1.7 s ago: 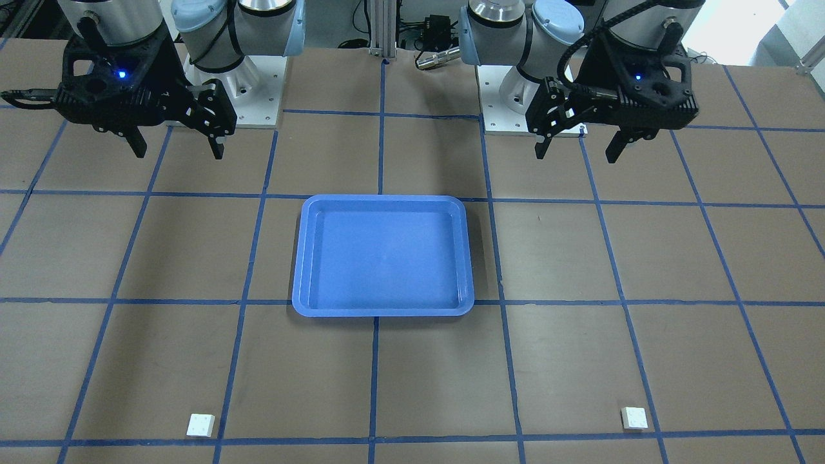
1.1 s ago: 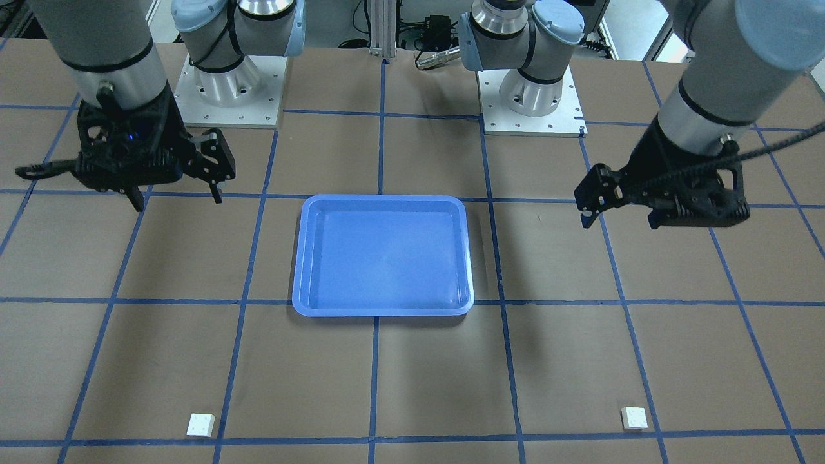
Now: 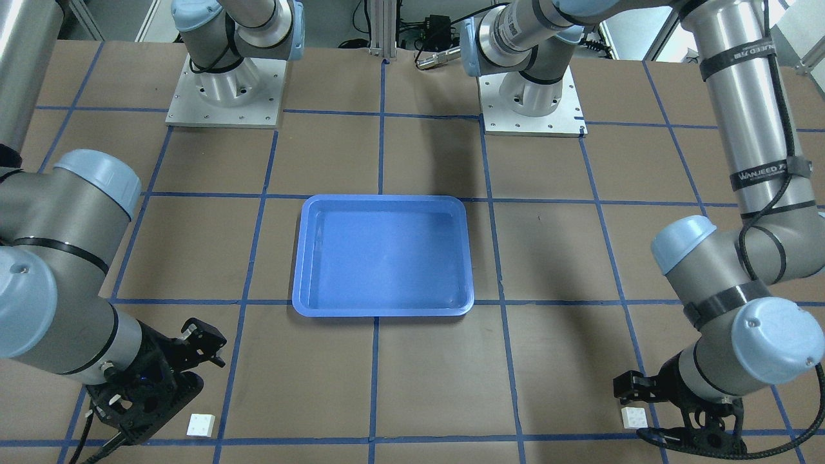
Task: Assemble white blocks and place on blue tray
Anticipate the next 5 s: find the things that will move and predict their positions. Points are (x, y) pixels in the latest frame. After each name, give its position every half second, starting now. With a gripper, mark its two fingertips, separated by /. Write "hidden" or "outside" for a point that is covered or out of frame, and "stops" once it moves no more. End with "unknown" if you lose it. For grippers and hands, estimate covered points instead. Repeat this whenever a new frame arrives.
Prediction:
small white block: (201, 425) (201, 425) (201, 425) (201, 425) (201, 425) (201, 425) (201, 424) (201, 422) (228, 367) (257, 307) (285, 260)
small white block: (634, 418) (634, 418) (629, 419) (593, 387) (546, 344) (499, 301) hidden hidden hidden hidden hidden
robot's left gripper: (677, 407)/(622, 398) (666, 419)/(616, 411) (644, 419)/(613, 413) (633, 413)/(614, 410) (581, 360)/(562, 358) (509, 300)/(490, 300) (451, 265)/(433, 266) (413, 251)/(396, 251) (399, 246)/(382, 246) (393, 241)/(374, 241) (404, 242)/(368, 242)
robot's right gripper: (218, 363)/(166, 410) (198, 376)/(171, 439) (187, 395)/(168, 458) (204, 386)/(192, 444) (211, 385)/(200, 441) (203, 389)/(190, 444) (208, 393)/(196, 445) (210, 410)/(204, 434) (205, 393)/(199, 417) (254, 313)/(252, 334) (298, 241)/(298, 260)

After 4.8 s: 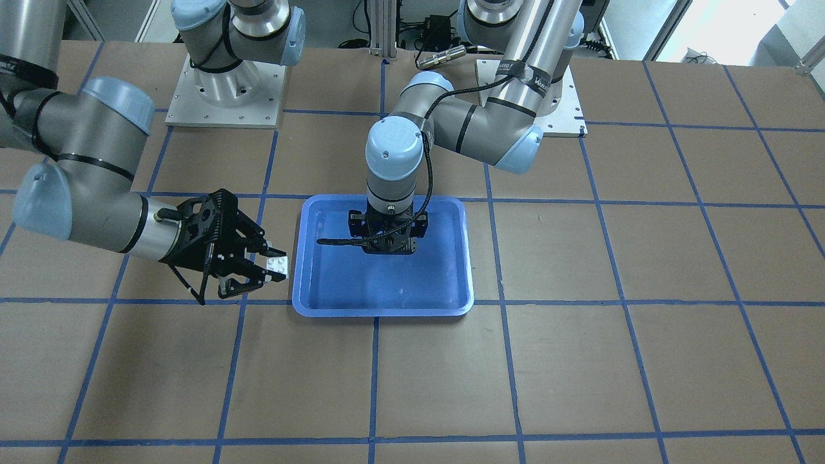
small white block: (276, 268) (301, 245) (325, 231) (346, 238) (366, 244) (374, 241) stops
robot's left gripper: (403, 242)/(368, 241) (410, 246)/(373, 245) (432, 251)/(402, 250) (431, 253)/(424, 252) (427, 254)/(422, 254) (419, 251)/(414, 250) stops
robot's right gripper: (285, 258)/(284, 277) (313, 227)/(313, 244) (332, 222)/(332, 238) (356, 229)/(355, 245) (372, 235)/(372, 251) (380, 233)/(380, 249) (382, 232)/(382, 247) (384, 232)/(384, 247) (384, 232)/(383, 249) (383, 225)/(381, 255) (381, 222)/(378, 254)

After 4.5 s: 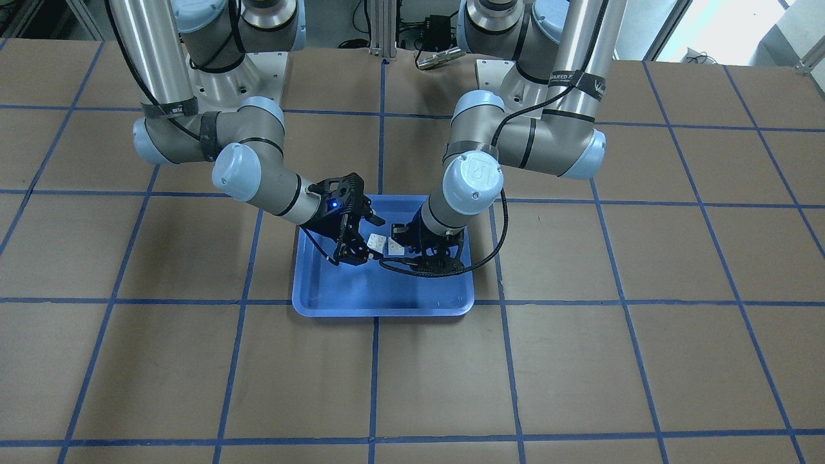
robot's left gripper: (414, 248)/(410, 248) (414, 248)/(409, 248) (413, 249)/(408, 249) (413, 249)/(408, 249) (412, 248)/(407, 248) (408, 246)/(403, 245) (407, 245)/(402, 245) (407, 245)/(402, 245) (404, 245)/(399, 244) (402, 246)/(396, 245) (429, 259)/(420, 259)
robot's right gripper: (383, 225)/(381, 256) (381, 222)/(378, 253) (381, 223)/(378, 250) (381, 228)/(379, 249) (381, 232)/(379, 249) (380, 234)/(379, 250) (379, 234)/(377, 252) (375, 223)/(366, 263) (349, 206)/(333, 246) (303, 152)/(278, 197) (250, 128)/(198, 163)

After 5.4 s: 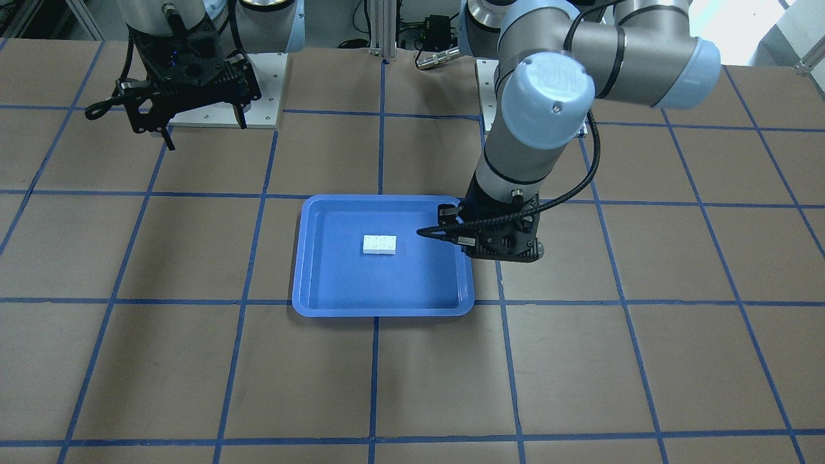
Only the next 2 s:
robot's left gripper: (477, 249)/(462, 248) (555, 198)/(516, 196) (616, 147)/(553, 143) (618, 141)/(554, 138) (612, 141)/(548, 136)
robot's right gripper: (241, 127)/(177, 147) (237, 119)/(168, 129) (217, 109)/(145, 112) (211, 102)/(138, 105) (207, 120)/(135, 118)

